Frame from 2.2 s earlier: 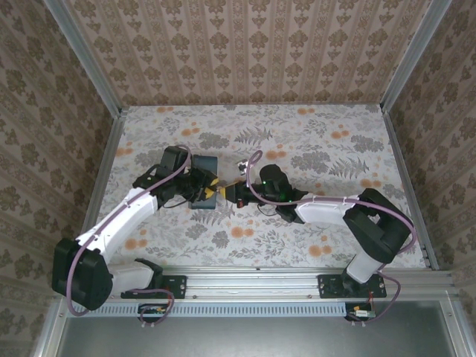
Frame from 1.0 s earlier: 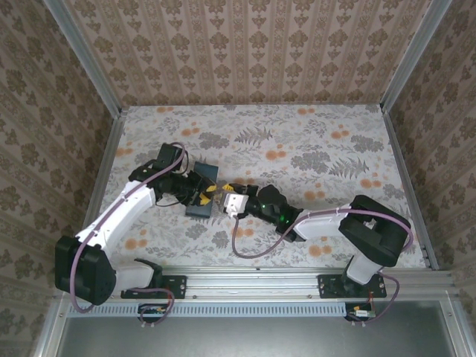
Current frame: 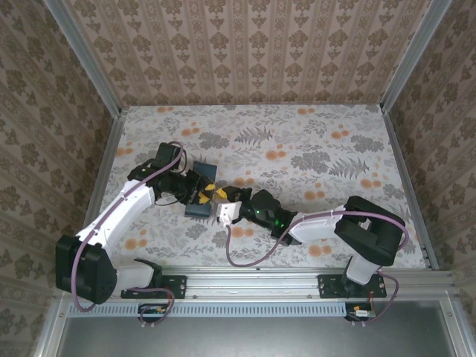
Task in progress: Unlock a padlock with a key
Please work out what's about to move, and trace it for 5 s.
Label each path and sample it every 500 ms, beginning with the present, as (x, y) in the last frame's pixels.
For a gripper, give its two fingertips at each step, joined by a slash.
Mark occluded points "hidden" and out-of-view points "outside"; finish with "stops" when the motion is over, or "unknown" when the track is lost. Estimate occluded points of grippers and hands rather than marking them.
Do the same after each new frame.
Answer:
blue Starry Night tin box: (201, 190) (200, 188) (200, 187) (207, 189) (208, 187) (208, 187) (208, 188) (209, 189) (209, 185) (209, 181) (209, 177)
small black padlock: (209, 193) (209, 192) (208, 191) (209, 191) (209, 189) (208, 187) (208, 184) (207, 181) (207, 177) (207, 173) (207, 169)
small keys on a ring: (216, 196) (216, 195) (215, 194) (216, 194) (216, 192) (215, 189) (215, 187) (214, 185) hidden hidden hidden
robot's left gripper: (211, 192)/(215, 185) (211, 192)/(214, 185) (211, 190)/(214, 183) (213, 188)/(216, 181) (212, 187)/(215, 181) (212, 186)/(215, 179) (213, 185)/(216, 178) (199, 185)/(204, 172) (182, 174)/(192, 165) (184, 164)/(193, 158) (187, 162)/(194, 159)
robot's right gripper: (216, 196)/(217, 190) (213, 196)/(214, 193) (215, 193)/(215, 190) (216, 191)/(217, 190) (217, 191)/(218, 189) (217, 180)/(223, 176) (209, 189)/(214, 185) (215, 184)/(215, 184) (216, 179)/(216, 179) (209, 175)/(209, 175) (209, 170)/(209, 170)

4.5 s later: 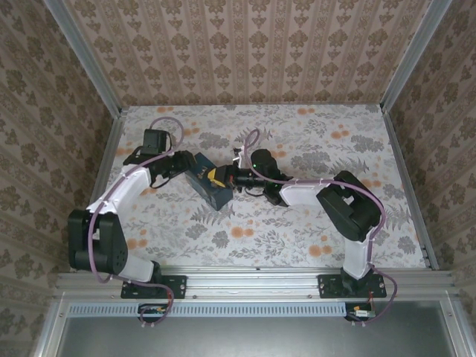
blue Starry Night tin box: (209, 181) (209, 177) (209, 173) (207, 168) (209, 166) (213, 166) (219, 162) stops
small black padlock: (207, 173) (207, 169) (207, 164) (206, 159) (208, 157) (212, 158) (218, 154) (224, 152) (225, 154) stops
robot's left gripper: (184, 164)/(193, 158) (187, 162)/(194, 159) (187, 159)/(193, 156) (190, 160)/(195, 157) (178, 151)/(186, 147) (185, 144)/(196, 142) (197, 137)/(205, 138) (199, 140)/(207, 140) stops
robot's right gripper: (209, 175)/(209, 175) (209, 169)/(209, 170) (206, 163)/(207, 164) (202, 158)/(203, 158) (207, 157)/(208, 158) (210, 161)/(211, 162) (212, 151)/(215, 153) (228, 146)/(235, 149) (221, 151)/(230, 144) (222, 167)/(227, 151) (223, 168)/(225, 154)

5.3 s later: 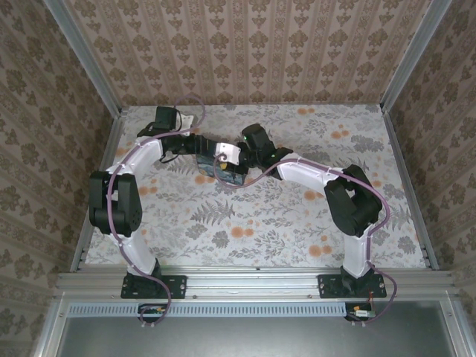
blue Starry Night tin box: (222, 161) (222, 161) (222, 161) (223, 162) (223, 162) (223, 162) (223, 162) (223, 163) (227, 163) (231, 169) (233, 176)
small black padlock: (225, 157) (225, 155) (226, 150) (258, 165) (289, 179) (296, 183) (296, 183) (296, 183) (296, 183) (296, 183) hidden
small keys on a ring: hidden hidden (232, 157) (261, 172) (290, 187) (295, 193) (295, 193) (295, 193) (295, 193) (295, 193) hidden
robot's left gripper: (200, 143)/(207, 143) (199, 143)/(207, 143) (200, 143)/(207, 143) (193, 139)/(205, 137) (188, 143)/(202, 140) (182, 146)/(197, 143) (178, 150)/(191, 147) (178, 151)/(191, 147) (178, 151)/(190, 148) (177, 150)/(190, 146) (177, 145)/(190, 141)
robot's right gripper: (222, 163)/(223, 153) (222, 152)/(223, 148) (223, 144)/(224, 143) (256, 129)/(257, 128) (292, 166)/(294, 166) (274, 162)/(289, 157) (235, 161)/(246, 141) (229, 166)/(236, 147) (229, 162)/(237, 149) (245, 159)/(253, 165) (246, 172)/(255, 181)

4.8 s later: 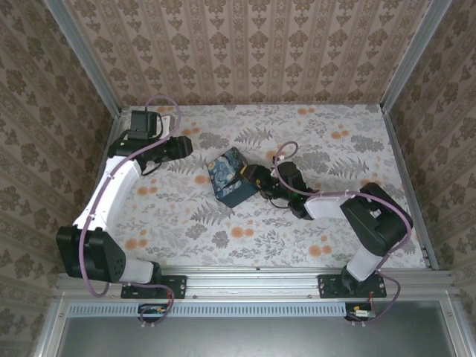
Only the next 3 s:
robot's left gripper: (177, 146)/(190, 143) (176, 142)/(189, 138) (174, 139)/(187, 136) (166, 135)/(183, 131) (151, 167)/(178, 166) (147, 171)/(173, 170) (144, 167)/(170, 166)
robot's right gripper: (243, 170)/(252, 180) (243, 175)/(251, 183) (241, 177)/(250, 186) (248, 177)/(270, 175) (328, 174)/(355, 175) (319, 168)/(344, 167) (319, 165)/(344, 165)

